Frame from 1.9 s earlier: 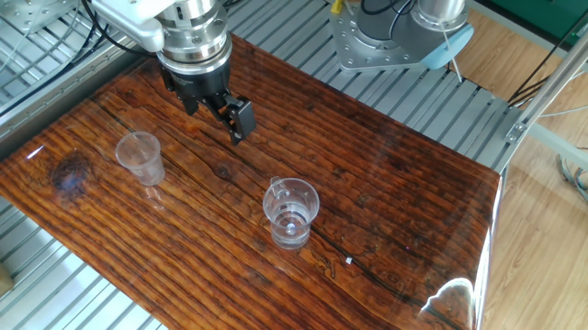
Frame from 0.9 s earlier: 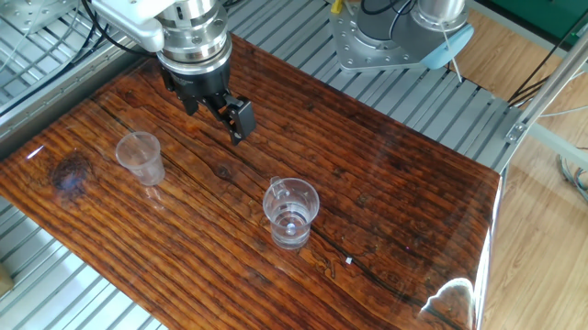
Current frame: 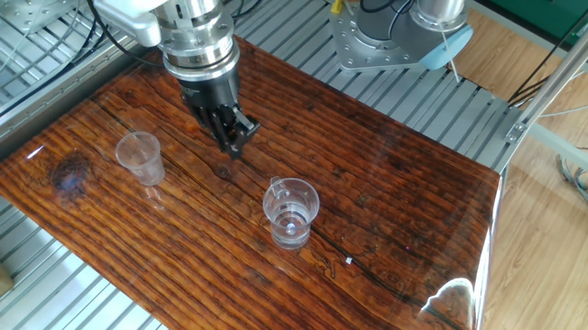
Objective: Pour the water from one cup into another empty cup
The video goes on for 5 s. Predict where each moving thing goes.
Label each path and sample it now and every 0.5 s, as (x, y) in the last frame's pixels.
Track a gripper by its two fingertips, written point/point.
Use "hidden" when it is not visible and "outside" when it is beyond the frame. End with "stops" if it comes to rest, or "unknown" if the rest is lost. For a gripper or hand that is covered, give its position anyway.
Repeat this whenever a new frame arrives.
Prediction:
gripper: (233, 152)/(233, 152) (227, 151)/(226, 150) (225, 129)/(224, 128) (227, 123)/(226, 123) (226, 115)/(225, 114) (227, 113)/(226, 112) (230, 119)/(229, 119) (227, 120)/(225, 120) (230, 114)/(230, 114) (242, 116)/(241, 116) (250, 128)/(240, 125)

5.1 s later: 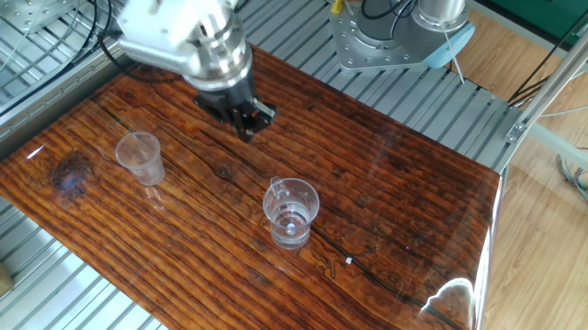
gripper: (258, 139)/(240, 133) (278, 151)/(253, 145) (283, 174)/(260, 170) (288, 182)/(265, 179) (289, 179)/(266, 178) (287, 177)/(266, 175) (284, 175)/(265, 173) (287, 177)/(267, 175) (284, 170)/(264, 170) (286, 172)/(266, 173) (293, 182)/(273, 182)

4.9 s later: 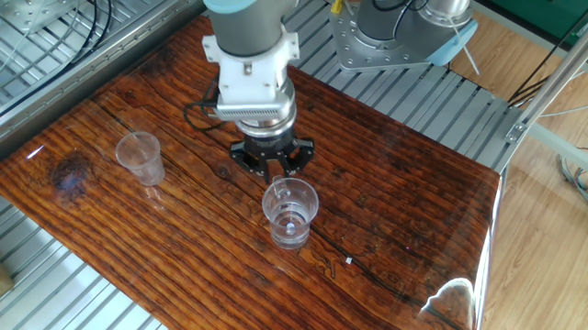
clear plastic cup with handle: (289, 212) (291, 213) (284, 214) (278, 213) (272, 209) (264, 203) (256, 195) (253, 190) (262, 185) (264, 180) (264, 179)
gripper: (291, 179)/(271, 180) (296, 186)/(276, 187) (290, 189)/(281, 189) (284, 186)/(283, 186) (285, 186)/(284, 186) (279, 181)/(278, 180) (277, 176)/(276, 176) (281, 177)/(281, 176) (292, 172)/(292, 171) (294, 168)/(294, 167) (293, 166)/(293, 165)

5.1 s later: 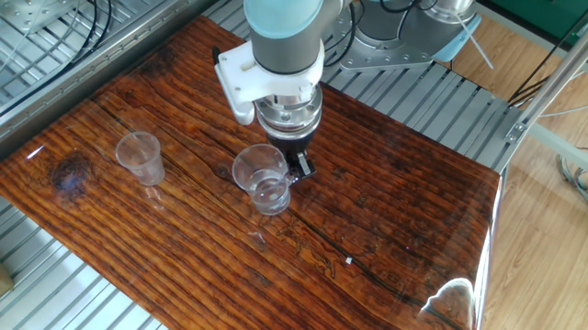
gripper: (293, 166)/(293, 166) (292, 171)/(291, 170) (292, 170)/(292, 170) (284, 171)/(284, 170) (285, 172)/(285, 171) (287, 174)/(286, 172) (290, 177)/(287, 172) (292, 179)/(286, 170) stops

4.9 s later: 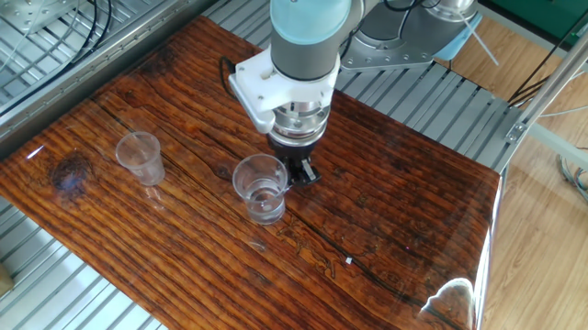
gripper: (294, 182)/(284, 167) (294, 177)/(284, 162) (296, 169)/(285, 154) (301, 156)/(289, 142) (316, 156)/(297, 144) (332, 160)/(311, 158) (341, 173)/(320, 176) (336, 186)/(316, 193) (314, 181)/(295, 188) (293, 172)/(274, 177) (293, 172)/(274, 176)

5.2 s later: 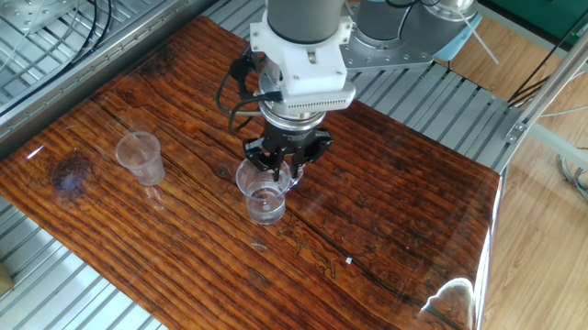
clear plastic cup with handle: (266, 186) (265, 187) (263, 188) (261, 191) (264, 192) (261, 194) (258, 186) (255, 177) (253, 178) (251, 179) (249, 175)
gripper: (295, 172)/(277, 175) (293, 173)/(276, 175) (292, 177)/(279, 178) (288, 182)/(284, 182) (289, 185)/(288, 185) (281, 185)/(279, 184) (272, 176)/(271, 176) (269, 174)/(269, 174) (271, 185)/(271, 184) (263, 183)/(262, 182) (264, 179)/(263, 178)

